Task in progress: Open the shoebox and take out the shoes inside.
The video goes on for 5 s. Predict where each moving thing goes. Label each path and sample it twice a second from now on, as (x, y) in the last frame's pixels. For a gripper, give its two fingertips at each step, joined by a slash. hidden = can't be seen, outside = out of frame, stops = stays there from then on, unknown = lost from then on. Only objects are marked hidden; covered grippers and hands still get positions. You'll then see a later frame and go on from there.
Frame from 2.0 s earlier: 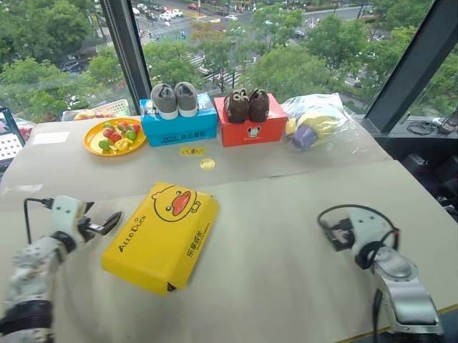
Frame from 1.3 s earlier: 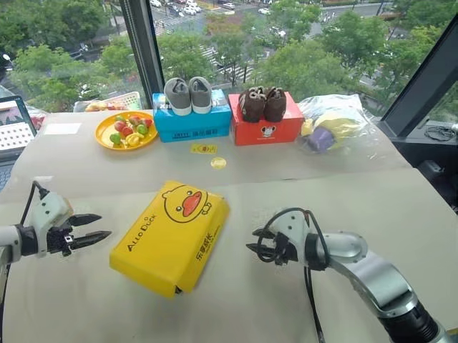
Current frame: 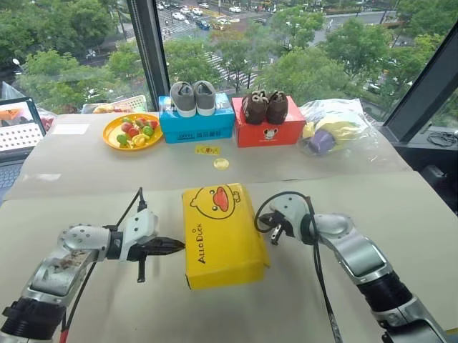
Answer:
yellow duck shoebox: (223, 236) (221, 236) (218, 236) (218, 236) (218, 236) (209, 232) (195, 225) (163, 231) (170, 241) stops
left gripper: (185, 247)/(185, 244) (154, 247)/(154, 244) (118, 249)/(117, 246) (109, 253)/(108, 251) (131, 272)/(130, 268) (136, 267)/(135, 264) (132, 256)/(131, 252) (85, 282)/(83, 278) (88, 271)/(86, 268) (140, 238)/(138, 235) (144, 233)/(143, 230)
right gripper: (258, 219)/(259, 217) (259, 225)/(260, 223) (258, 232)/(259, 230) (256, 236)/(257, 234) (254, 234)/(255, 232) (228, 217)/(229, 214) (188, 188)/(188, 185) (127, 206)/(127, 204) (150, 209)/(150, 206) (186, 179)/(185, 176) (194, 202)/(188, 194)

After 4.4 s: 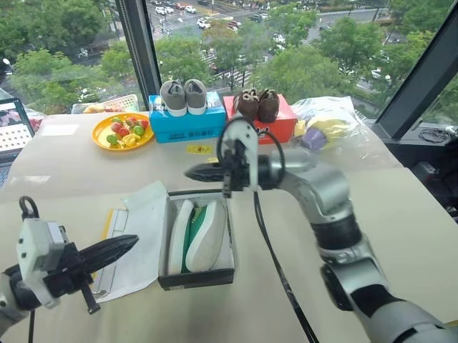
yellow duck shoebox: (170, 241) (170, 241) (170, 241) (170, 240) (170, 239) (174, 235) (183, 232) (188, 230) stops
green shoe with white sole: (202, 237) (202, 237) (202, 237) (201, 235) (200, 232) (213, 188) (260, 113) (298, 124) (309, 192) (309, 200) (309, 200)
green shoe with white sole: (180, 239) (180, 239) (180, 239) (180, 237) (180, 236) (185, 232) (198, 231) (204, 230) stops
left gripper: (139, 239)/(137, 236) (143, 234)/(142, 231) (148, 229)/(147, 226) (152, 227)/(151, 224) (155, 224)/(154, 222) (156, 225)/(155, 222) (155, 225)/(154, 223) (155, 225)/(154, 222) (155, 224)/(155, 222) (157, 223)/(156, 221) (161, 223)/(160, 220)
right gripper: (184, 174)/(185, 172) (192, 198)/(187, 191) (201, 221)/(190, 209) (207, 234)/(195, 222) (209, 233)/(201, 226) (221, 189)/(217, 184) (264, 120)/(264, 116) (297, 133)/(300, 129) (299, 199)/(314, 194) (275, 193)/(294, 173) (227, 203)/(227, 169)

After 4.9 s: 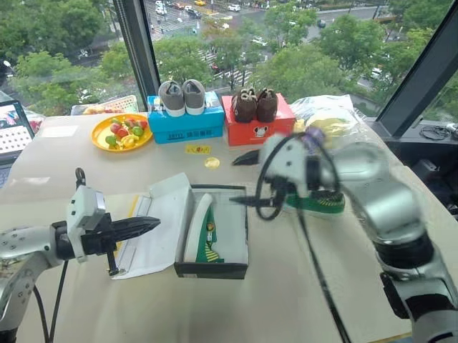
green shoe with white sole: (203, 229) (203, 229) (203, 229) (202, 229) (191, 224) (185, 166) (221, 147) (281, 176) (309, 202) (304, 227) (309, 238)
left gripper: (161, 222)/(160, 219) (162, 224)/(161, 221) (161, 224)/(160, 222) (159, 225)/(158, 222) (159, 223)/(158, 220) (161, 222)/(159, 219) (165, 222)/(164, 220) (170, 224)/(170, 221) stops
right gripper: (229, 199)/(232, 164) (221, 217)/(209, 192) (213, 225)/(194, 205) (209, 224)/(197, 212) (201, 209)/(196, 203) (203, 170)/(202, 165) (235, 166)/(236, 162) (281, 194)/(283, 189) (308, 219)/(311, 214) (303, 241)/(306, 237) (309, 268)/(319, 264)

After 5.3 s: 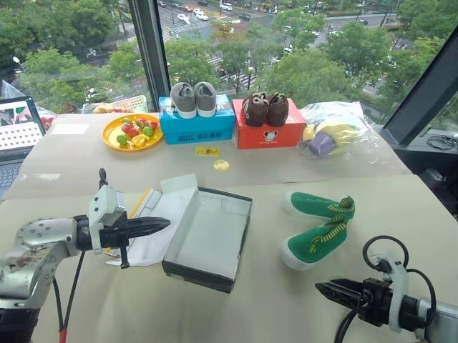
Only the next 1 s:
left gripper: (170, 223)/(170, 220) (162, 201)/(160, 199) (114, 190)/(111, 189)
right gripper: (315, 285)/(330, 281) (299, 192)/(321, 189) (317, 205)/(341, 202)

